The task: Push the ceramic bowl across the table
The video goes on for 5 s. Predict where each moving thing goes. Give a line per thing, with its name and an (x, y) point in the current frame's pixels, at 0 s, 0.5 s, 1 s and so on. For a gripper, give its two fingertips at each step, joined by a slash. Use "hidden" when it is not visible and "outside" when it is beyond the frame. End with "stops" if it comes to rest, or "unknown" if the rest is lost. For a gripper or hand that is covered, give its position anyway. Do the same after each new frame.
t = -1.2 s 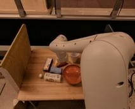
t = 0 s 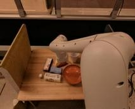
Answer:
orange ceramic bowl: (73, 74) (73, 74) (73, 74) (73, 74) (73, 74) (73, 74) (74, 74) (75, 74) hidden (80, 75) (81, 75)
blue sponge: (56, 70) (56, 70) (56, 70) (56, 70) (56, 70) (56, 70) (57, 70) (60, 70) (61, 70) stops
robot's right gripper: (57, 67)/(71, 64) (57, 67)/(71, 64) (61, 66)/(67, 65) (60, 64)/(61, 64) (58, 65)/(59, 65) (57, 68)/(57, 68) (60, 74)/(61, 74) (65, 73)/(65, 73) (70, 72)/(71, 72) (71, 71)/(72, 71) (62, 72)/(63, 72)

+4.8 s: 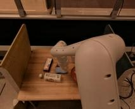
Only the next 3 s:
robot's right gripper: (66, 70)/(66, 70) (63, 76)/(64, 75) (70, 75)/(71, 75) (72, 75)/(73, 74) (70, 74)/(71, 74) (71, 74)/(72, 74) (73, 74)/(74, 73)

